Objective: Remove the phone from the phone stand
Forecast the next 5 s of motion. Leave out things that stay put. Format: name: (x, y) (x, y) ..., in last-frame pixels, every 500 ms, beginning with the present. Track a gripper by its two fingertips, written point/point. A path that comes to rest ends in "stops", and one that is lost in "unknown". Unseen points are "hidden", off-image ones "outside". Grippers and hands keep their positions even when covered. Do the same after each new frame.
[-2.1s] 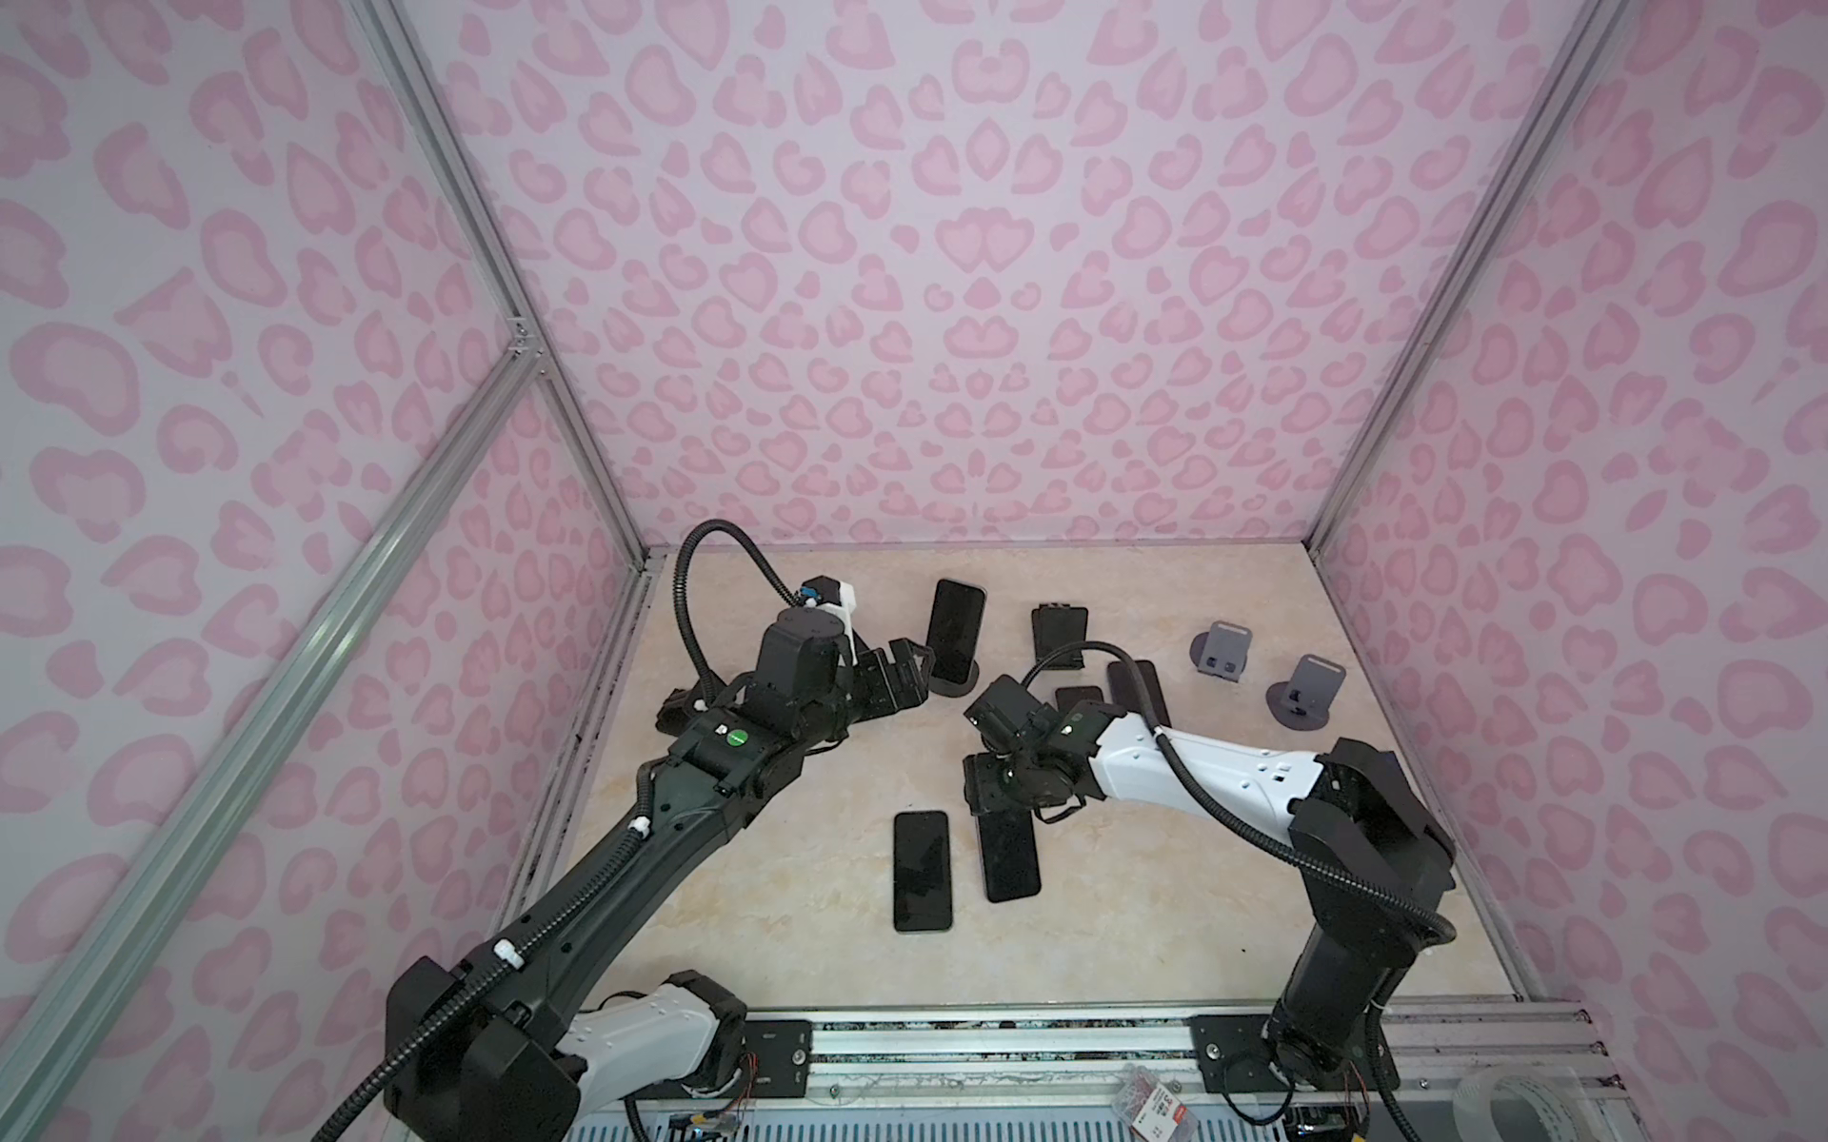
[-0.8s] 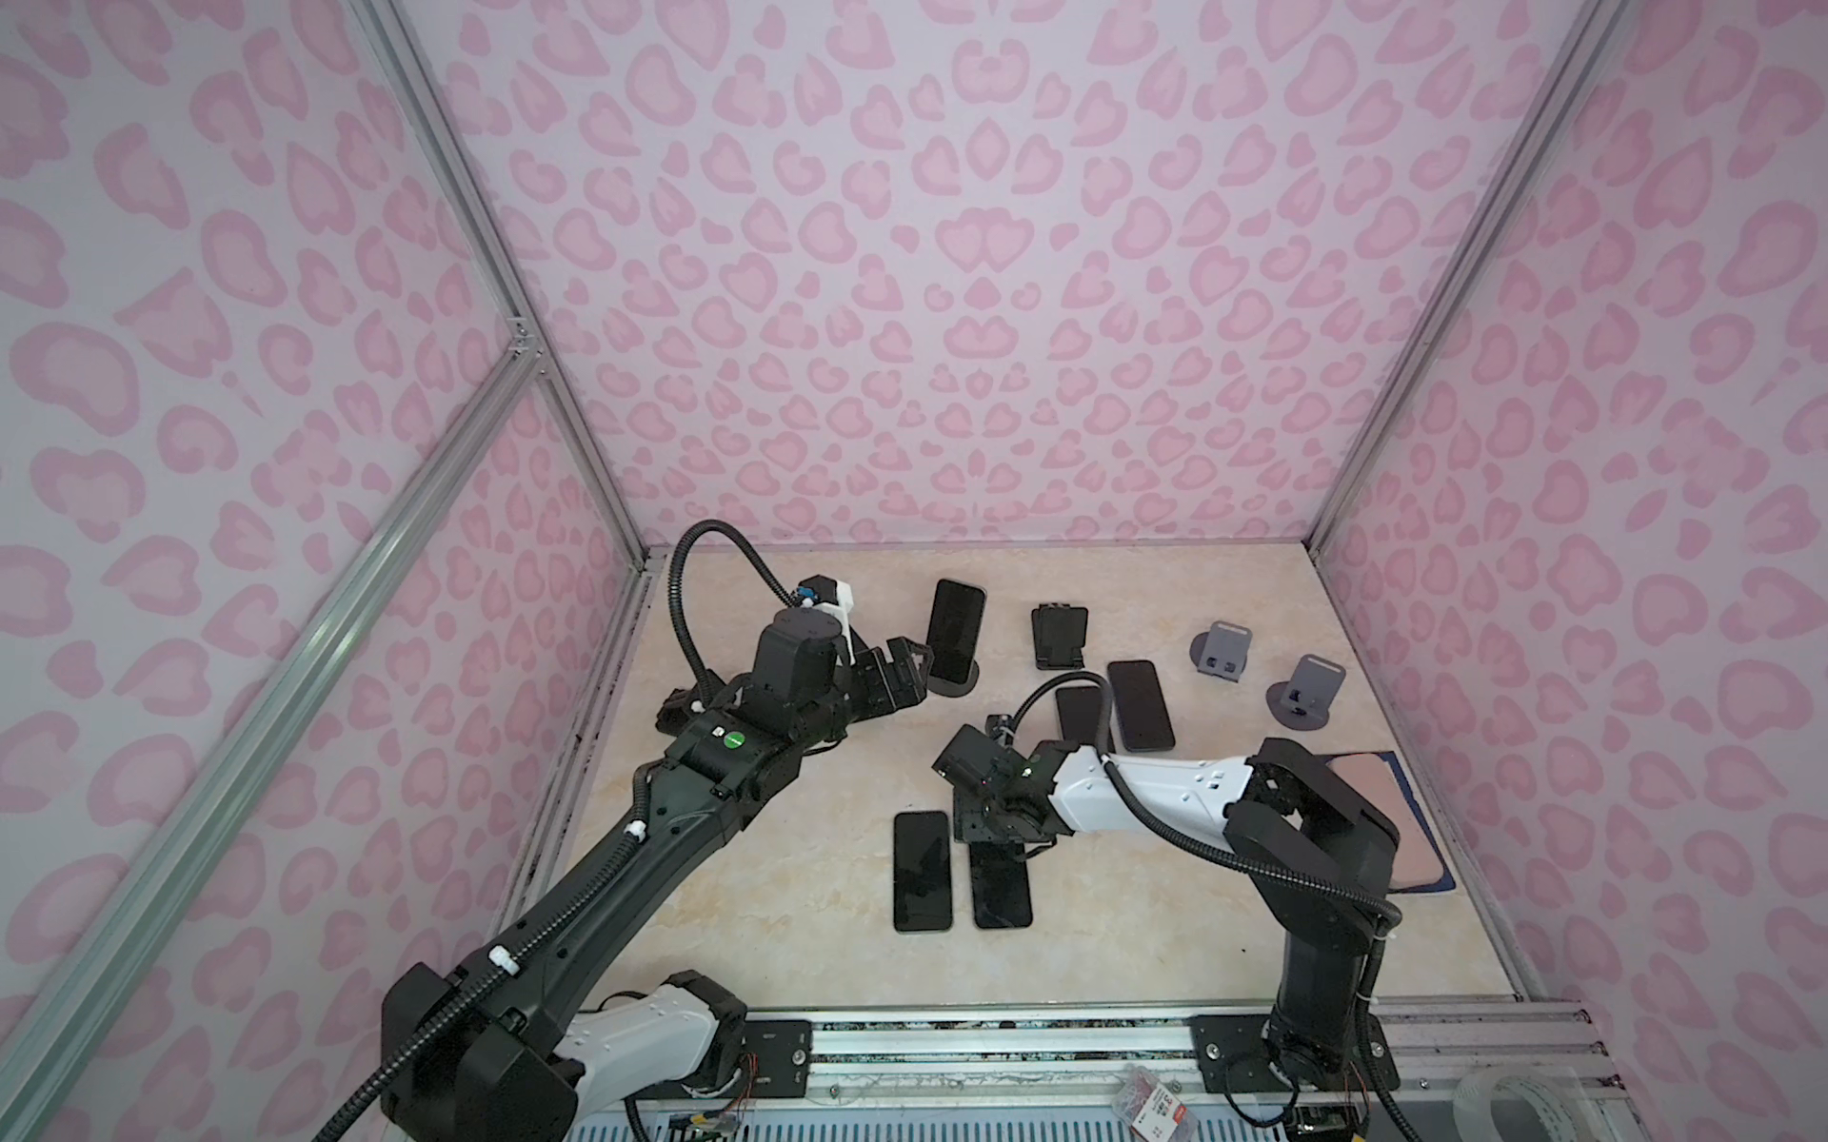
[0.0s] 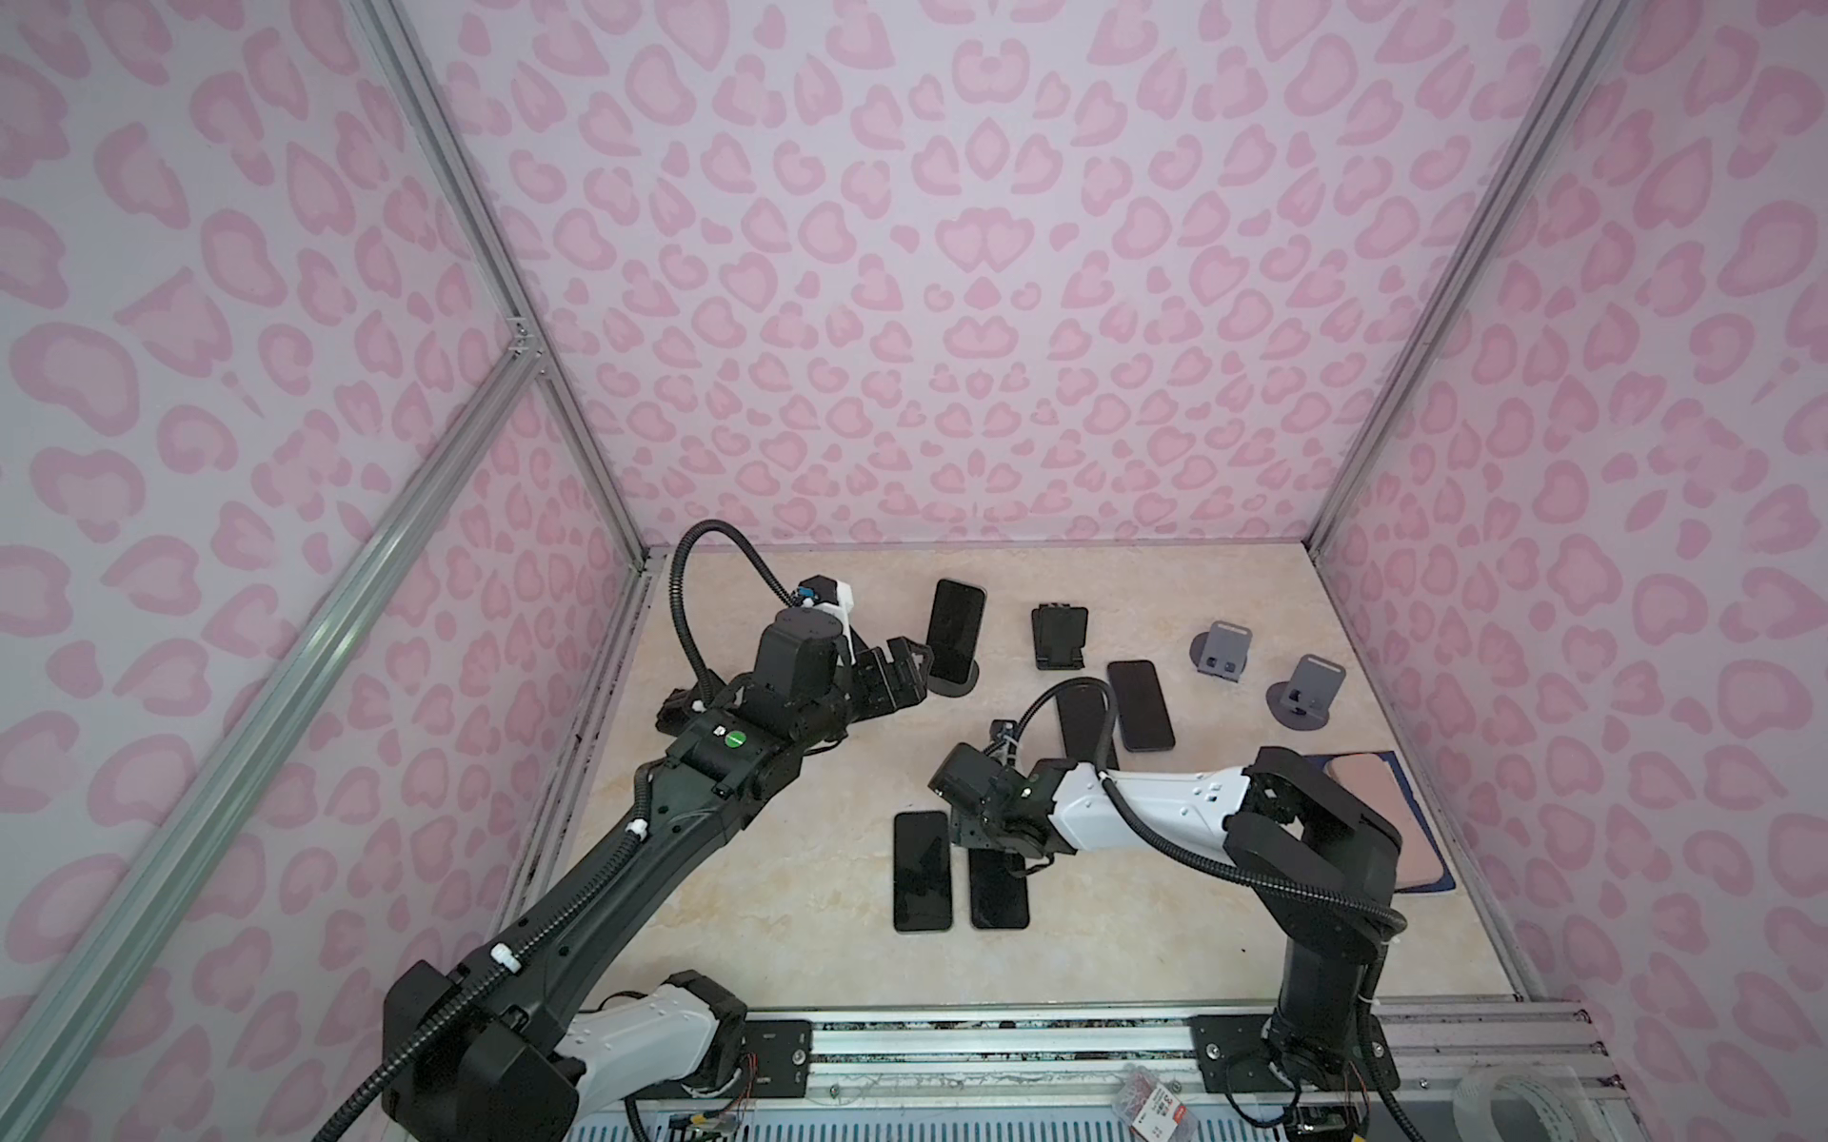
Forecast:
robot's left gripper: (869, 670)/(930, 653) (868, 670)/(930, 653) (865, 669)/(927, 652) (848, 670)/(912, 651) (739, 672)/(810, 629) (704, 675)/(773, 625) (706, 672)/(772, 624) (716, 669)/(782, 622) stops
robot's right gripper: (963, 818)/(1018, 820) (960, 817)/(1018, 820) (953, 790)/(1019, 782) (957, 715)/(1022, 700) (898, 672)/(955, 632) (840, 664)/(879, 613) (823, 661)/(860, 614) (821, 670)/(857, 625) (817, 670)/(854, 626) stops

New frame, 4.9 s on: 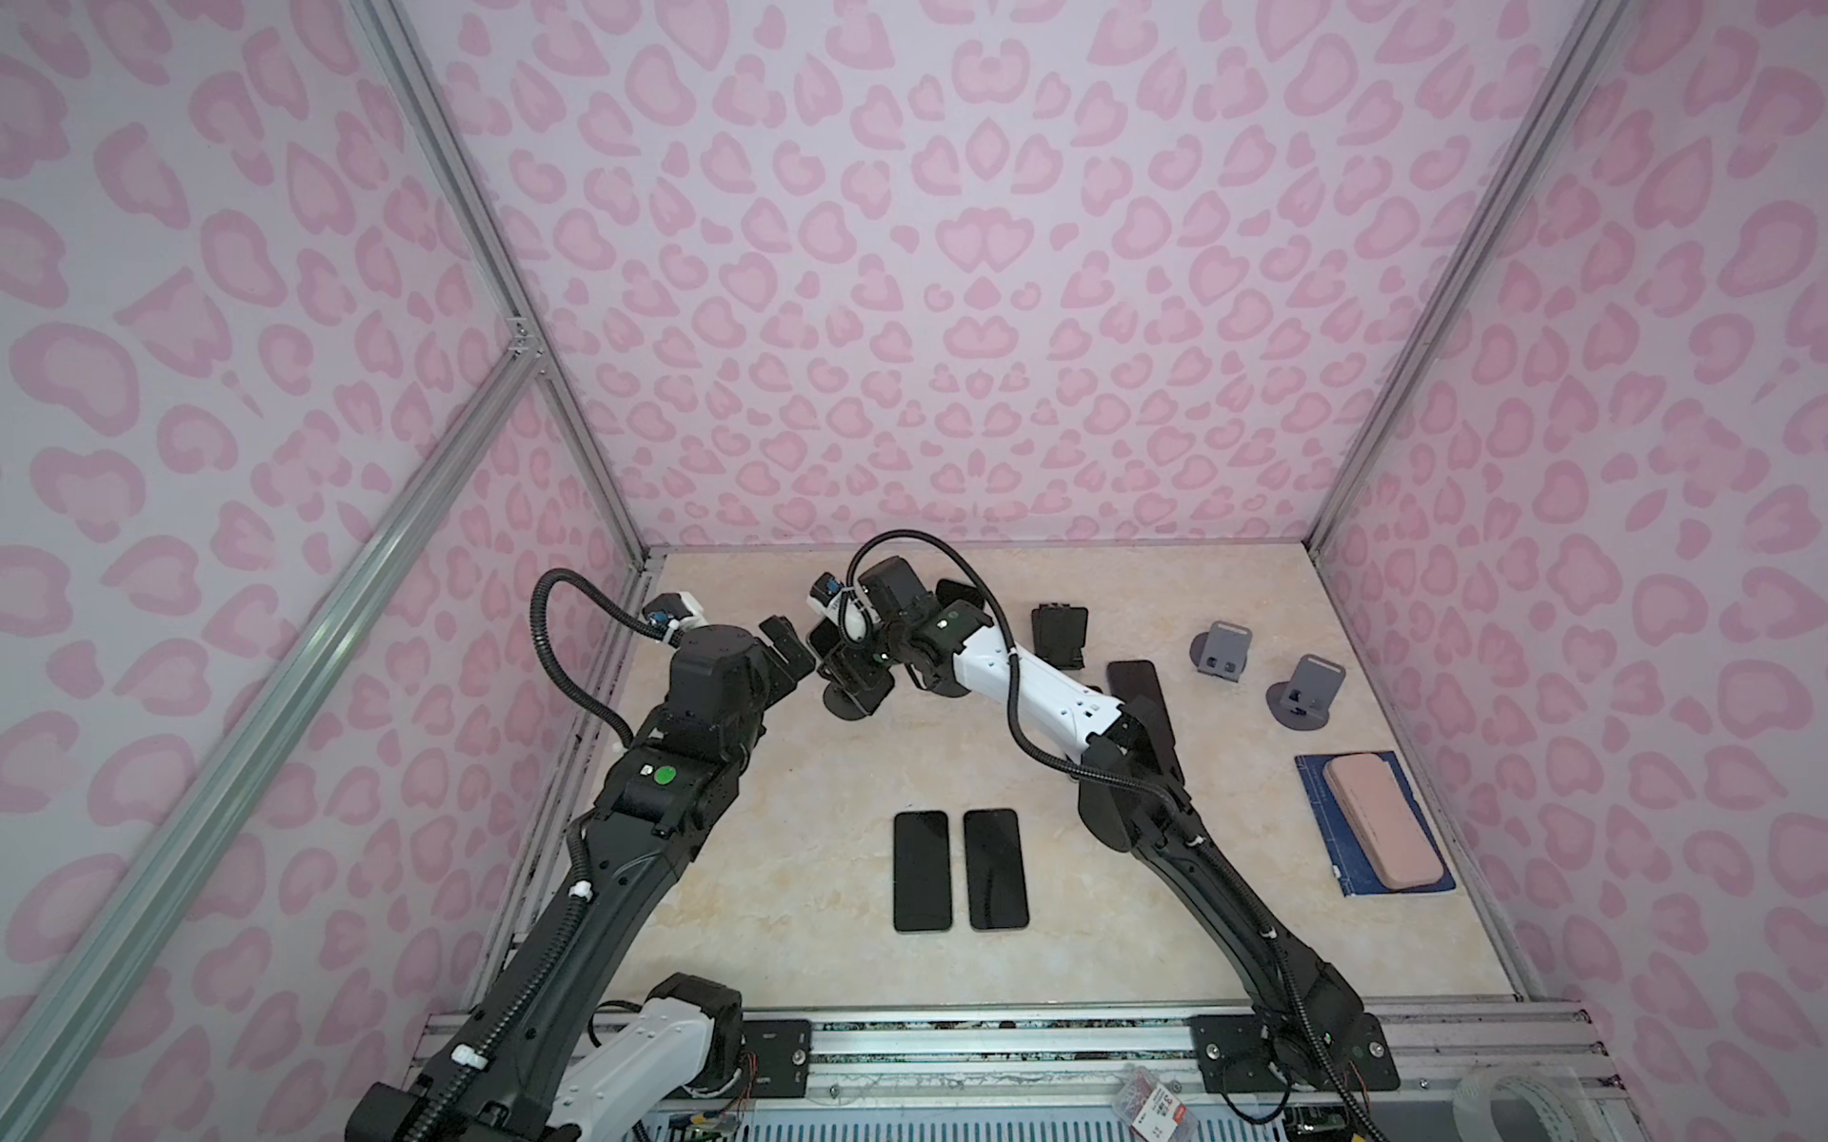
black phone: (848, 660) (852, 655) (859, 650) (931, 682) (1045, 739) (1089, 785) (1086, 823) (1083, 860) stops
robot's left gripper: (721, 667)/(786, 621) (722, 667)/(787, 621) (726, 666)/(790, 620) (734, 665)/(798, 621) (851, 653)/(912, 632) (911, 675)/(970, 667) stops
robot's right gripper: (819, 671)/(848, 637) (820, 663)/(849, 630) (823, 652)/(855, 618) (871, 656)/(911, 625) (1034, 712)/(1085, 700) (1063, 806)/(1116, 803) (1057, 849)/(1110, 846) (1049, 855)/(1101, 852) (1045, 844)/(1097, 840) stops

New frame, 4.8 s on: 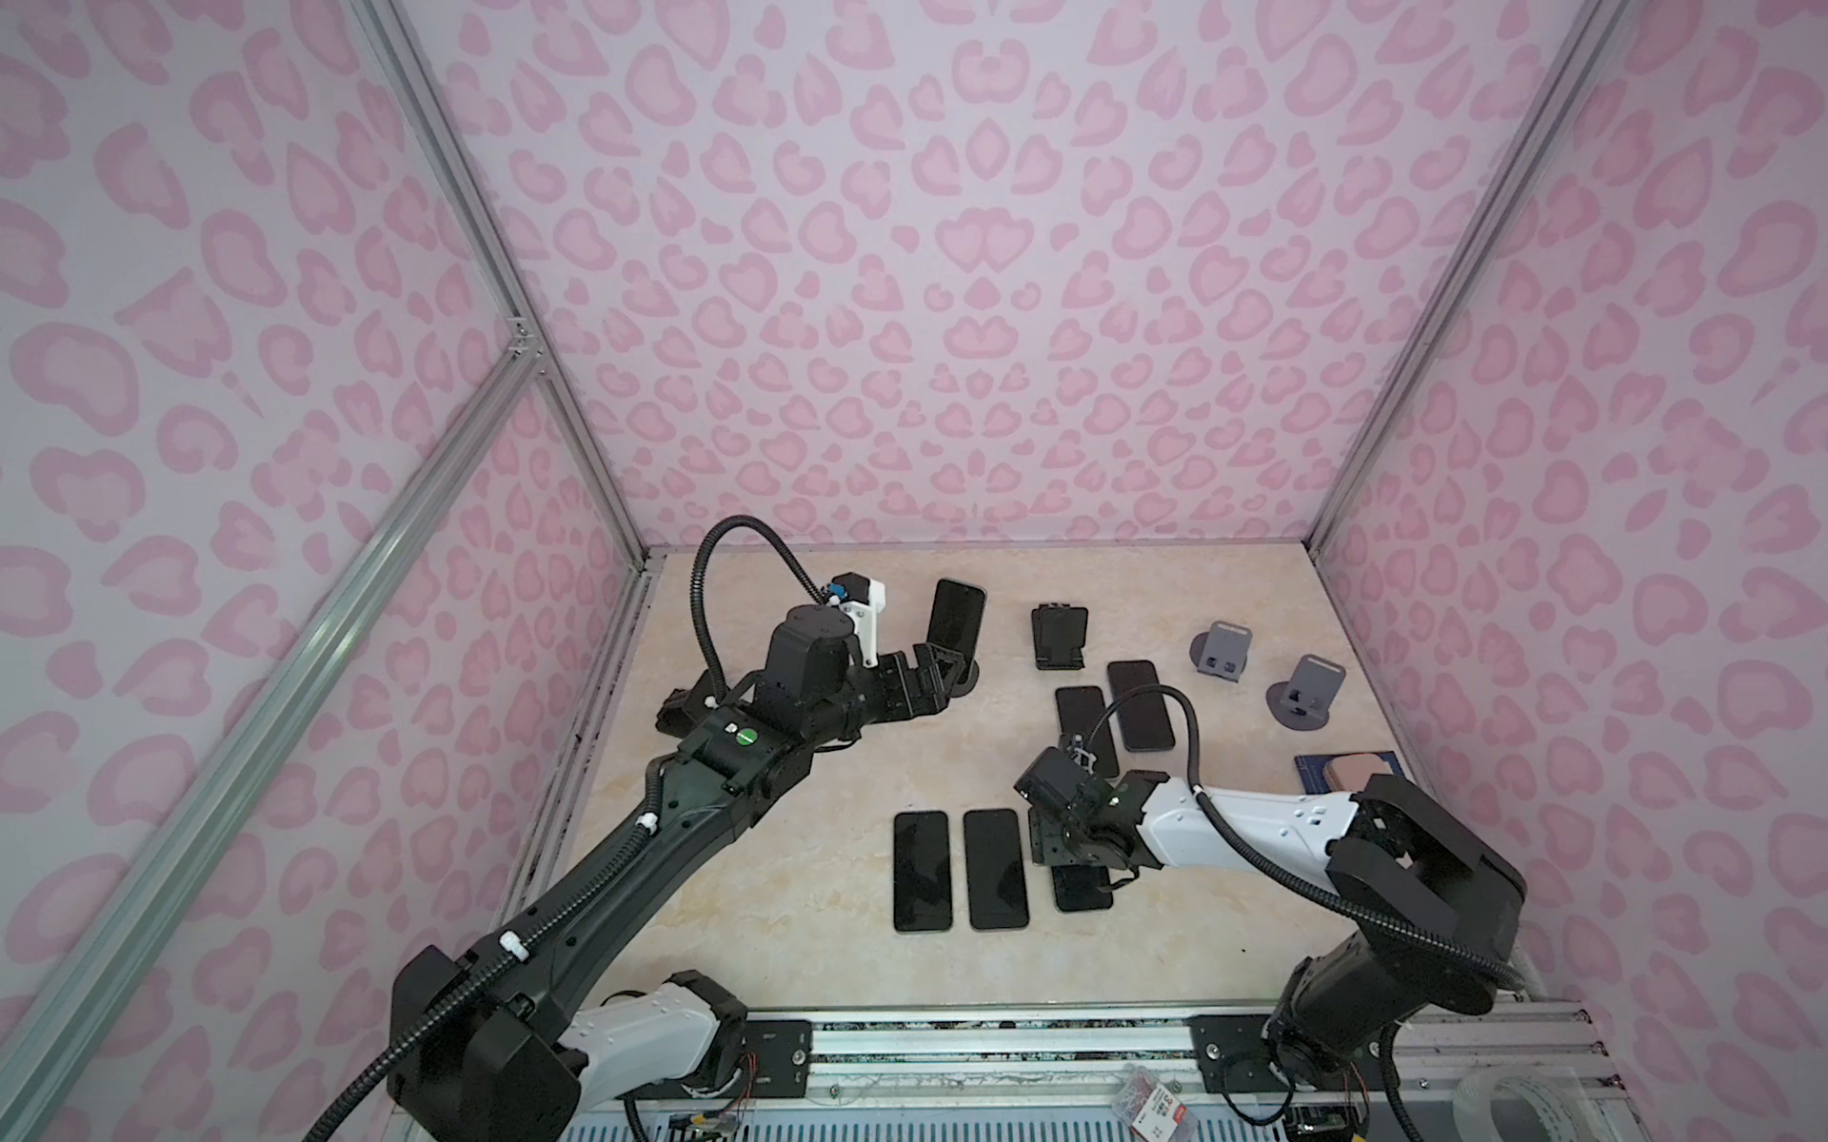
robot's left gripper: (903, 670)/(962, 662) (902, 669)/(962, 661) (901, 669)/(962, 661) (898, 666)/(958, 658) (897, 666)/(957, 657) (894, 665)/(958, 656) (878, 658)/(948, 657) (922, 606)/(992, 624) stops
robot's right gripper: (1042, 844)/(1097, 840) (1036, 840)/(1090, 835) (1035, 840)/(1091, 836) (1036, 841)/(1091, 836) (1033, 846)/(1088, 843) (1021, 828)/(1086, 827) (1069, 658)/(1139, 659) (1073, 691)/(1135, 689) (1074, 699)/(1136, 697) (1061, 706)/(1125, 700) (1058, 708)/(1121, 701)

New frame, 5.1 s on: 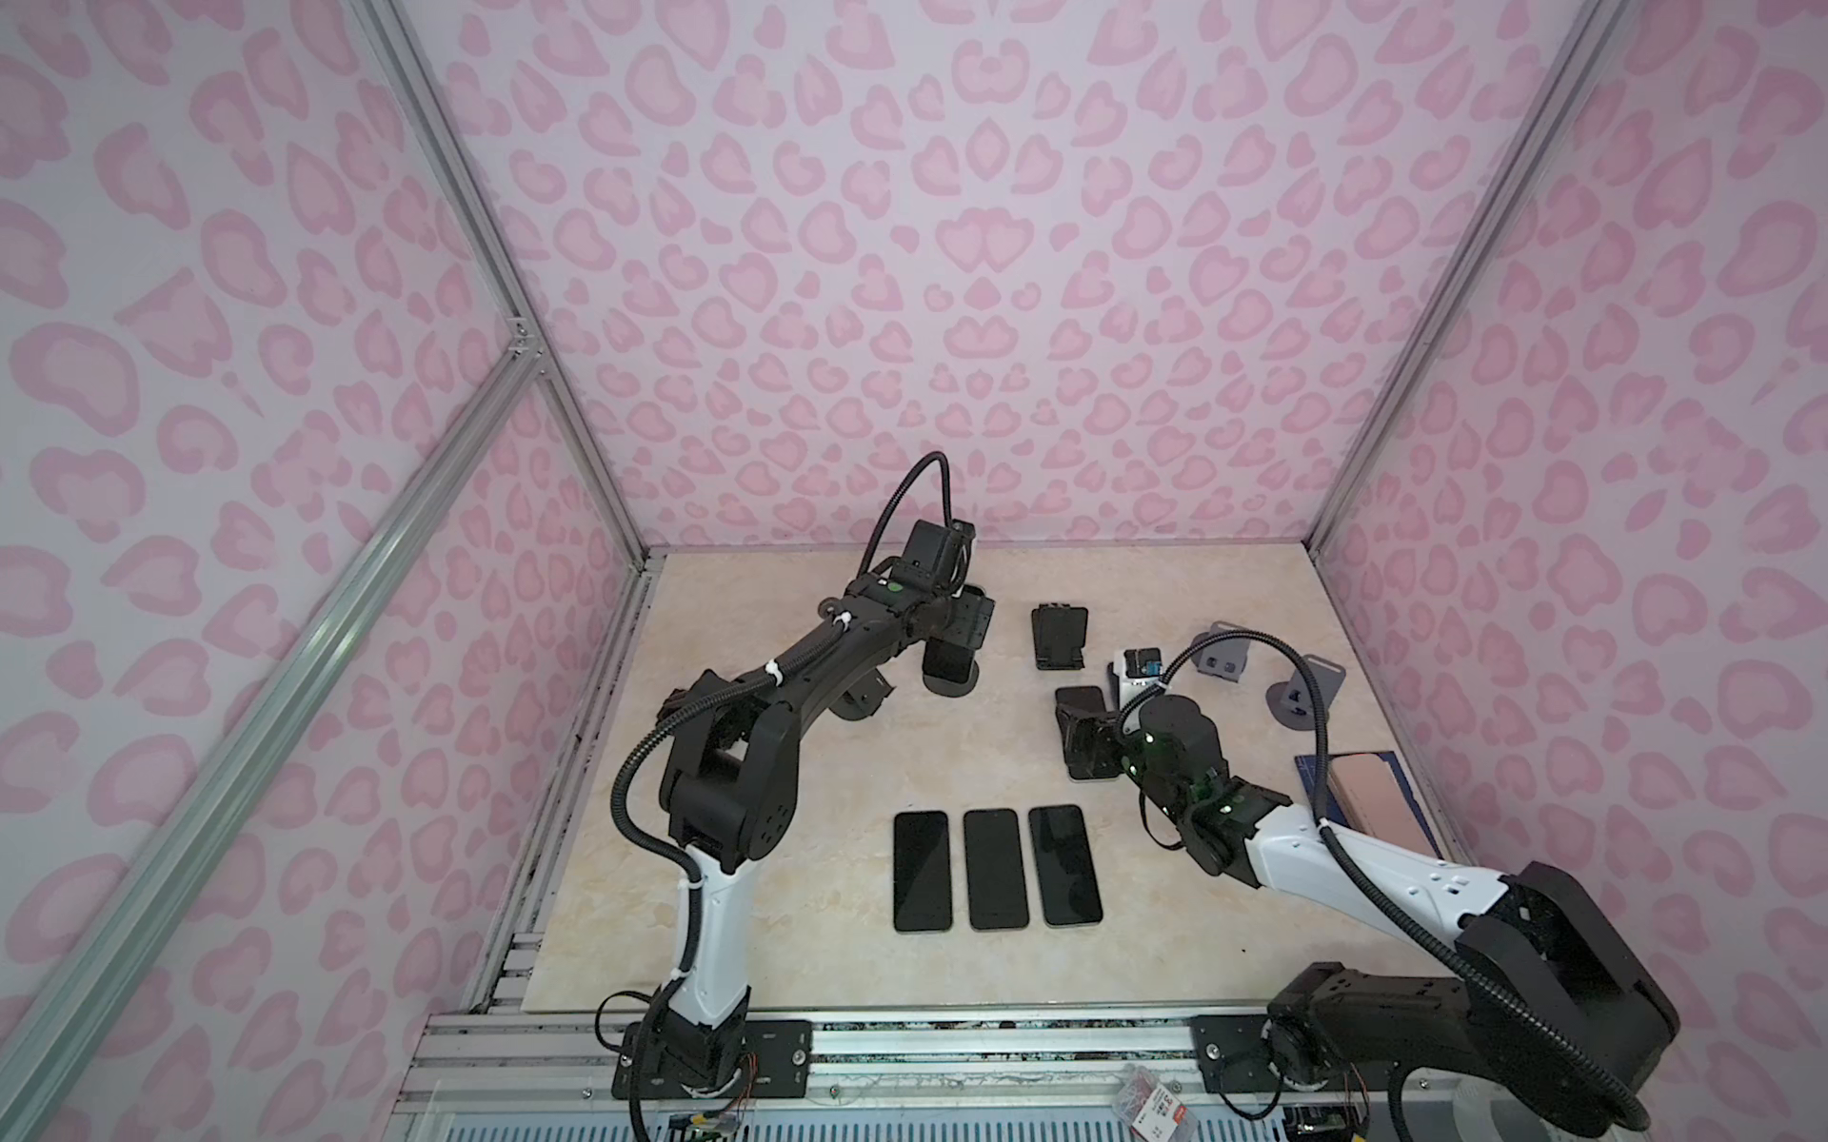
black phone: (954, 628) (953, 628) (948, 627) (935, 634) (884, 689) (842, 746) (839, 806) (840, 848) (845, 854) stops
robot's left gripper: (931, 600)/(985, 619) (933, 601)/(981, 618) (935, 600)/(980, 617) (926, 583)/(974, 600) (860, 623)/(916, 634) (803, 722)/(862, 722) (804, 790)/(861, 785) (811, 819)/(868, 816) (822, 824)/(877, 825) stops

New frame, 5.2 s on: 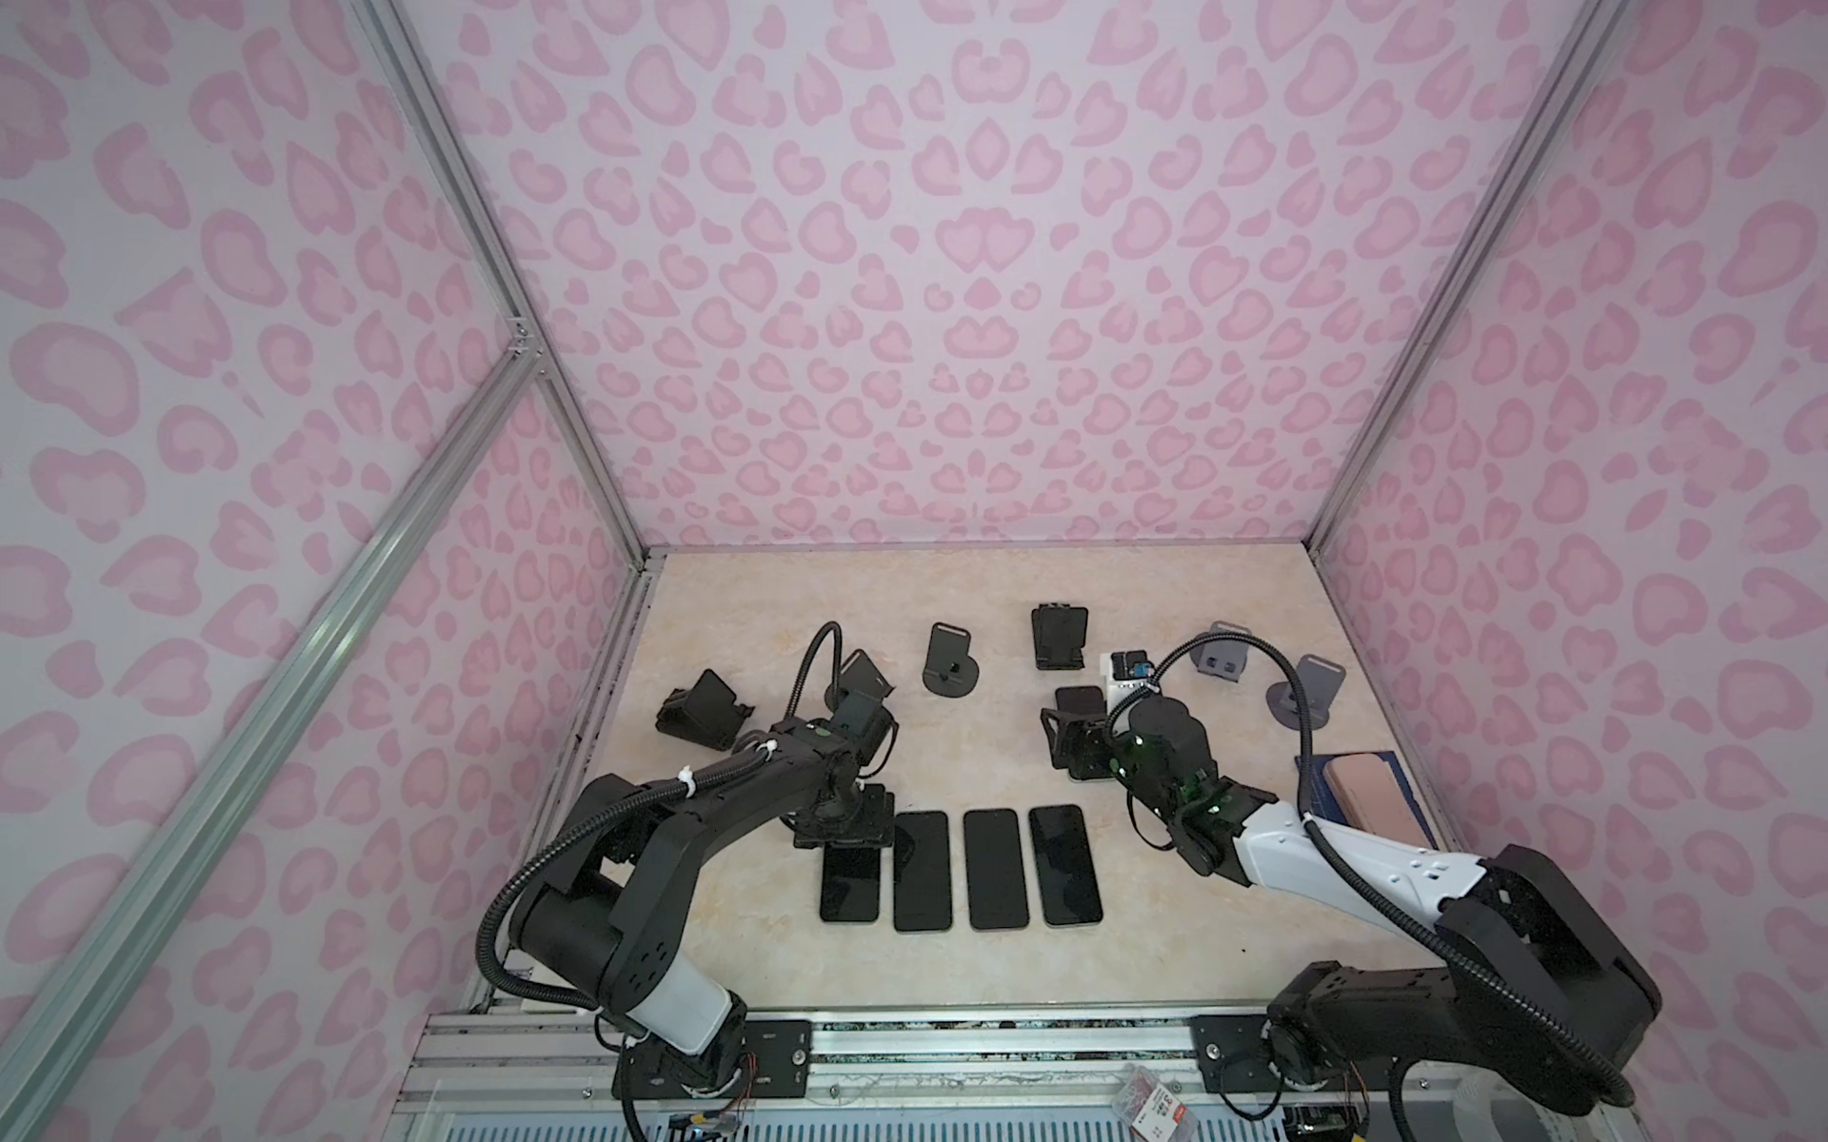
robot's left gripper: (829, 839)/(882, 839) (829, 839)/(883, 840) (830, 831)/(889, 832) (812, 733)/(891, 734) (742, 681)/(828, 675) (689, 727)/(767, 713) (665, 697)/(740, 676) (685, 702)/(756, 688) stops
robot's right gripper: (1042, 713)/(1101, 706) (1042, 713)/(1100, 705) (1045, 708)/(1104, 700) (1048, 710)/(1108, 703) (1063, 710)/(1125, 705) (1080, 702)/(1145, 703) (1089, 700)/(1154, 703) (1090, 704)/(1154, 707) (1086, 714)/(1152, 715) (1155, 662)/(1227, 679) (1204, 707)/(1286, 709)

